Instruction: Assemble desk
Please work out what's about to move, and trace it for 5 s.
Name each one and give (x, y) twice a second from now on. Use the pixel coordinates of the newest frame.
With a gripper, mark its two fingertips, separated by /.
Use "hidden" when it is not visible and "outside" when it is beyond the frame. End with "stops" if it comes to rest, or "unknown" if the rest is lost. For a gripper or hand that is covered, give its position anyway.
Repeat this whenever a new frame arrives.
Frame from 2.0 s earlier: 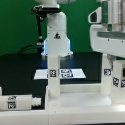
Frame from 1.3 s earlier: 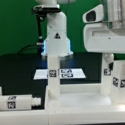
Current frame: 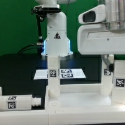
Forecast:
gripper: (114, 72)/outside (119, 72)/(124, 75) (117, 72)/outside (108, 72)/outside (108, 74)/outside (114, 73)/outside (115, 72)/(122, 74) (119, 72)/(121, 75) (120, 72)/(121, 77) (117, 71)/outside (108, 71)/outside

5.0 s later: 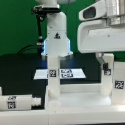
gripper: (108, 71)/outside (114, 73)/outside (113, 72)/(122, 74) (114, 71)/(117, 74) (115, 71)/(113, 75) (102, 61)/(99, 65) (97, 59)/(93, 63) (60, 63)/(61, 65) (56, 63)/(57, 66) (25, 69)/(23, 72) (24, 73)/(23, 77)

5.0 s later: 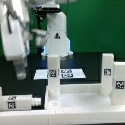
white table leg: (17, 103) (17, 103) (17, 102) (17, 99) (16, 85) (11, 67) (12, 56) (15, 63) (19, 70) (25, 75) (26, 74)
gripper: (24, 73)/(23, 77) (17, 96)/(14, 104) (21, 100)/(18, 108) (20, 102)/(19, 106) (16, 78)/(17, 80) (8, 72)/(14, 72) (6, 58)/(13, 57) (20, 67)/(27, 66) (21, 70)/(26, 70) (24, 74)/(30, 75) (25, 74)/(32, 75)

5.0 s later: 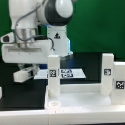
white table leg: (26, 74) (27, 79) (30, 83) (30, 83) (30, 83) (30, 83) (30, 83) (30, 83) (29, 82) (23, 70) (15, 59)
gripper: (25, 74)/(32, 75) (22, 71)/(30, 71) (22, 72)/(36, 72) (23, 66)/(38, 65) (18, 71)/(32, 71) (21, 70)/(34, 71) (18, 82)/(31, 84) (20, 84)/(33, 87) (22, 84)/(28, 86) (12, 67)/(19, 67) (3, 57)/(11, 56)

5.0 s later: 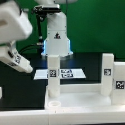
white table leg: (15, 59) (21, 59) (46, 60) (54, 66) (53, 70) (54, 78) (54, 82) (55, 82) stops
gripper: (3, 57)/(11, 56) (3, 54)/(13, 53) (39, 49)/(51, 49) (47, 55)/(60, 54) (47, 59)/(59, 59) (48, 67)/(60, 67) (48, 72)/(59, 72) (48, 72)/(60, 72) (39, 69)/(66, 69) (41, 71)/(68, 71) (49, 71)/(60, 71)

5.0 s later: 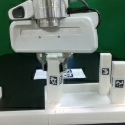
white table leg: (55, 82) (54, 82) (54, 82) (54, 82) (54, 82) (55, 82) (56, 83) (57, 83) (56, 83) (55, 83) (53, 83)
gripper: (49, 71)/(60, 71) (49, 71)/(55, 73) (48, 70)/(53, 74) (46, 70)/(70, 71) (41, 71)/(68, 68) (48, 70)/(59, 70) (54, 70)/(58, 72) (55, 70)/(52, 72) (50, 70)/(60, 72) (41, 71)/(65, 70) (46, 71)/(58, 71)

